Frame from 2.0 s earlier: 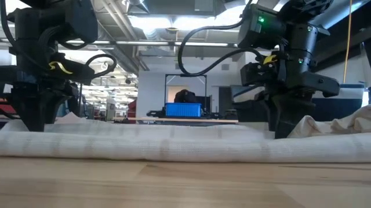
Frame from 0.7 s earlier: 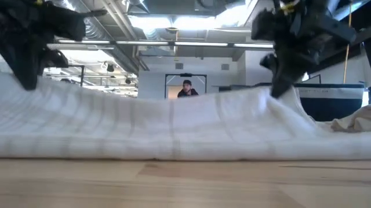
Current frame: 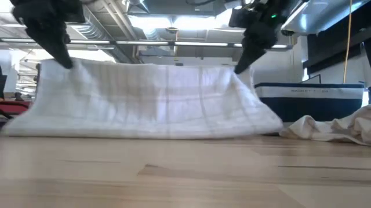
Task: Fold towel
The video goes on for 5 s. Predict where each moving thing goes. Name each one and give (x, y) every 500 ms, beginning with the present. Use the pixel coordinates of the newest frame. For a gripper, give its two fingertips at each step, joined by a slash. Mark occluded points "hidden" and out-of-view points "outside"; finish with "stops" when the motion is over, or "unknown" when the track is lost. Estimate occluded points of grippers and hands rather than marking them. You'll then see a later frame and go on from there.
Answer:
white towel with beige stripes: (148, 101) (145, 102) (151, 90) (154, 88) (148, 120) (148, 131) (148, 135) stops
robot's left gripper: (70, 67)/(70, 67) (66, 64)/(66, 64) (77, 34)/(76, 34) (84, 51)/(84, 51) outside outside (49, 68)/(41, 62) (34, 121)/(33, 123) (21, 120)/(18, 121) (104, 67)/(103, 60) (135, 117)/(135, 118)
robot's right gripper: (238, 74)/(238, 74) (253, 67)/(253, 67) (239, 55)/(239, 55) (236, 59)/(236, 59) (297, 106)/(296, 106) (329, 101)/(313, 106) (247, 71)/(241, 76) (237, 140)/(233, 136) (234, 129)/(232, 127) (264, 93)/(267, 101) (292, 124)/(308, 139)

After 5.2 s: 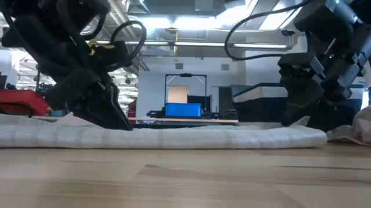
white towel with beige stripes: (148, 136) (148, 136) (148, 136) (148, 136) (139, 133) (121, 123) (117, 123) (114, 121) (106, 117) (99, 118) (92, 121)
robot's left gripper: (131, 131)/(130, 134) (131, 132)/(130, 135) (131, 132)/(130, 135) (173, 103)/(174, 101) (187, 144)/(190, 144) (185, 141)/(187, 142) (107, 114)/(103, 112) (118, 144)/(116, 145) (134, 121)/(132, 118) (44, 140)/(37, 137) (53, 140)/(46, 138)
robot's right gripper: (284, 128)/(302, 143) (266, 136)/(282, 153) (261, 140)/(267, 147) (261, 142)/(261, 142) (239, 119)/(240, 121) (193, 67)/(194, 69) (189, 65)/(189, 67) (183, 56)/(184, 57) (142, 47)/(143, 49) (135, 49)/(136, 51) (106, 69)/(107, 71)

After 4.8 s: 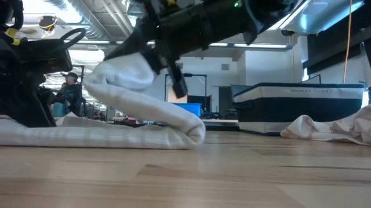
white towel with beige stripes: (94, 120) (90, 122) (86, 124) (84, 125) (83, 127) (82, 127) (82, 128) (82, 130) (83, 130) (65, 126) (36, 125)
robot's left gripper: (54, 140)/(48, 138) (53, 140)/(46, 137) outside (84, 60)/(80, 47) (46, 140)/(43, 138) (68, 85)/(61, 72) outside (104, 61)/(96, 51) (123, 133)/(119, 132) (57, 134)/(64, 136) (83, 103)/(87, 99)
robot's right gripper: (109, 59)/(110, 61) (108, 77)/(111, 81) (101, 67)/(117, 89) (110, 77)/(121, 88) (116, 134)/(123, 132) (118, 90)/(127, 92) (140, 129)/(148, 125) (166, 76)/(170, 78) (208, 113)/(213, 112) (210, 113)/(217, 111) (204, 120)/(211, 117)

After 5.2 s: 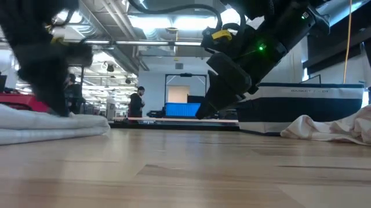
white towel with beige stripes: (36, 125) (23, 124) stops
white towel with red checks: (345, 128) (345, 128) (345, 128) (345, 128) (345, 128) (345, 127) (293, 111) (231, 97) (232, 107) stops
robot's left gripper: (69, 119)/(70, 117) (51, 112)/(52, 111) (140, 51)/(139, 46) (132, 71)/(131, 68) (127, 80)/(126, 78) (127, 80)/(126, 78) (135, 70)/(135, 67) (144, 51)/(142, 42) (123, 89)/(120, 83) (117, 114)/(116, 113) (124, 117)/(123, 115)
robot's right gripper: (199, 116)/(206, 114) (200, 118)/(207, 115) (227, 81)/(229, 80) (343, 88)/(349, 86) outside outside (232, 59)/(232, 59) (210, 4)/(210, 4) (215, 32)/(215, 33) stops

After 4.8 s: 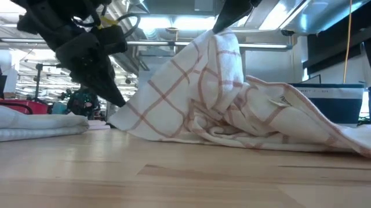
white towel with red checks: (233, 107) (233, 107) (233, 118) (233, 118) (233, 118) (239, 116) (243, 114) (242, 110) (242, 109) (241, 109) (238, 107)
robot's left gripper: (124, 106)/(124, 104) (129, 120)/(129, 119) (118, 127)/(118, 127) (119, 126)/(119, 126) (121, 125)/(120, 125) (123, 124)/(123, 124) (136, 88)/(136, 87) (182, 33)/(179, 25) (211, 49)/(202, 46) (215, 43)/(205, 45) (211, 49)/(206, 51)
robot's right gripper: (215, 32)/(215, 32) (215, 32)/(215, 32) (273, 44)/(271, 51) (273, 63)/(265, 72) (270, 109)/(265, 105) (260, 85)/(260, 84) (237, 74)/(237, 74) (225, 63)/(225, 63) (208, 50)/(208, 50) stops

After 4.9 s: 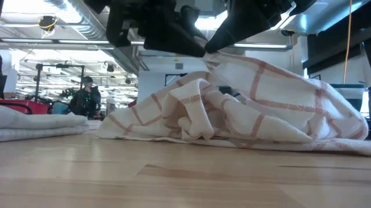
white towel with red checks: (241, 109) (225, 103) (209, 97) (190, 99) (185, 99) (185, 99) (185, 98) (192, 80) (199, 57) (197, 52) (194, 52)
robot's left gripper: (211, 51)/(204, 54) (208, 48)/(208, 48) outside outside outside outside outside outside outside outside outside
robot's right gripper: (208, 50)/(208, 50) (214, 48)/(214, 49) (280, 55)/(275, 55) (280, 109)/(278, 107) (258, 102)/(257, 102) (250, 119)/(248, 113) (244, 113)/(244, 112) (243, 7)/(243, 7) outside outside outside

